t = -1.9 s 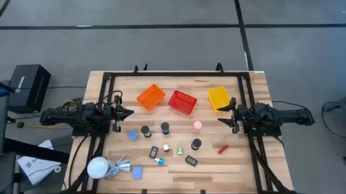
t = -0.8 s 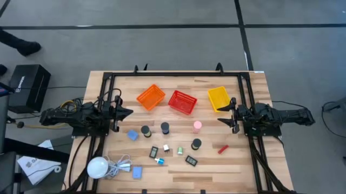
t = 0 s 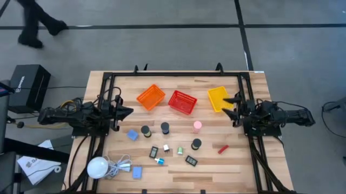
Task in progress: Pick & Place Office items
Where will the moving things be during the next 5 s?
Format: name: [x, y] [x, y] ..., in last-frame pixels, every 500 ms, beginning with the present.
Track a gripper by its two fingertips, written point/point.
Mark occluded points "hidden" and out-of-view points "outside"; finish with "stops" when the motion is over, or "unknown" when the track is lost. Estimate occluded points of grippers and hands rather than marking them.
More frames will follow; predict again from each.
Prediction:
green bottle with black cap: [146, 131] [146, 131] [146, 131] [146, 131] [146, 131] [146, 131] [146, 131] [147, 113] [147, 98] [149, 92] [151, 92]
robot's left gripper: [134, 110]/[134, 111] [143, 109]/[142, 115] [152, 123]/[150, 131] [152, 123]/[152, 132] [152, 124]/[152, 135] [149, 125]/[150, 134] [150, 126]/[150, 133] [152, 110]/[153, 117] [147, 88]/[151, 93] [150, 84]/[154, 89] [153, 83]/[158, 88]
robot's right gripper: [222, 108]/[223, 99] [229, 86]/[235, 82] [227, 88]/[233, 84] [223, 93]/[228, 88] [222, 95]/[226, 90] [222, 95]/[226, 90] [222, 95]/[226, 90] [222, 95]/[226, 90] [222, 94]/[227, 89] stops

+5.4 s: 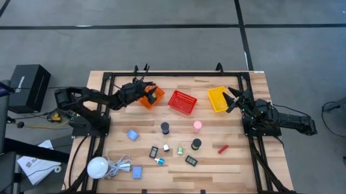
green bottle with black cap: [151, 94] [152, 94] [152, 93] [153, 93] [153, 93] [154, 92] [155, 89] [156, 88] [153, 89] stops

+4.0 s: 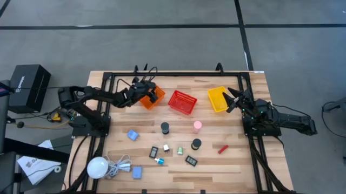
robot's left gripper: [152, 82]/[156, 87] [151, 80]/[156, 85] [151, 79]/[157, 85] [151, 78]/[158, 86] [157, 87]/[162, 96] [161, 95]/[164, 105] [161, 95]/[164, 105] [162, 98]/[165, 108] stops
robot's right gripper: [223, 92]/[228, 88] [223, 92]/[228, 88] [223, 92]/[228, 88] [218, 106]/[219, 99] [218, 121]/[216, 113] [207, 138]/[203, 128] [223, 152]/[221, 143] [226, 149]/[223, 140] [224, 153]/[222, 144] [221, 151]/[220, 145] [218, 150]/[217, 148]

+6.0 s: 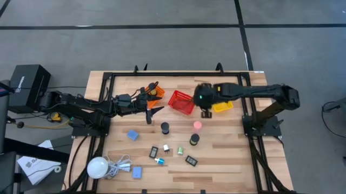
robot's right gripper: [199, 104]/[199, 101] [181, 104]/[181, 102] [178, 104]/[178, 101] [177, 108]/[177, 102] [181, 115]/[180, 109] [183, 140]/[180, 134] [182, 148]/[178, 142] [183, 151]/[176, 143] [183, 155]/[175, 149] [185, 154]/[177, 150] [181, 153]/[175, 150]

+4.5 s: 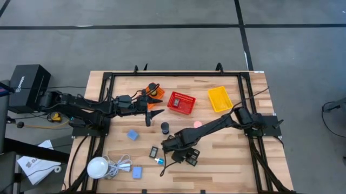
robot's right gripper: [185, 154]/[177, 150] [181, 153]/[175, 150] [181, 152]/[177, 148] [181, 149]/[177, 145] [187, 130]/[184, 125] [187, 110]/[186, 105] [205, 99]/[206, 94] [217, 100]/[218, 96] [217, 99]/[220, 95] [215, 98]/[219, 94] [214, 96]/[219, 92]

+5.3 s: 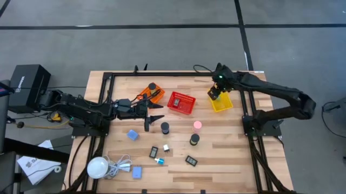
blue bottle with black cap: [165, 128] [165, 128] [165, 128] [165, 128] [165, 128] [165, 128] [165, 128] [165, 128] [164, 112] [155, 109] [154, 110]
robot's left gripper: [164, 107]/[165, 116] [165, 109]/[165, 117] [168, 116]/[169, 124] [169, 120]/[169, 129] [169, 119]/[169, 130] [169, 120]/[169, 131] [169, 122]/[169, 131] [169, 123]/[169, 130] [165, 103]/[167, 111] [160, 90]/[161, 93] [162, 101]/[163, 107]
robot's right gripper: [210, 89]/[215, 85] [207, 102]/[210, 96] [202, 108]/[204, 101] stops

